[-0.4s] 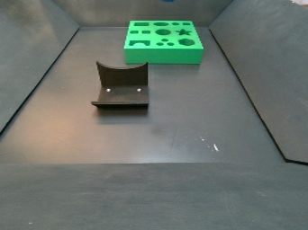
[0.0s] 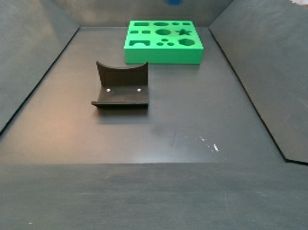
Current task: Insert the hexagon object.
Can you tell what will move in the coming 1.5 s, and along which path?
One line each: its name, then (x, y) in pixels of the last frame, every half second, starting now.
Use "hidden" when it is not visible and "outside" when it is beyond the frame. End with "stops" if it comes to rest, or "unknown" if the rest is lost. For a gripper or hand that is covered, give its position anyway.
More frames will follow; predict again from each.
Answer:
blue hexagonal peg: (173, 2) (188, 10) (191, 19) (187, 22)

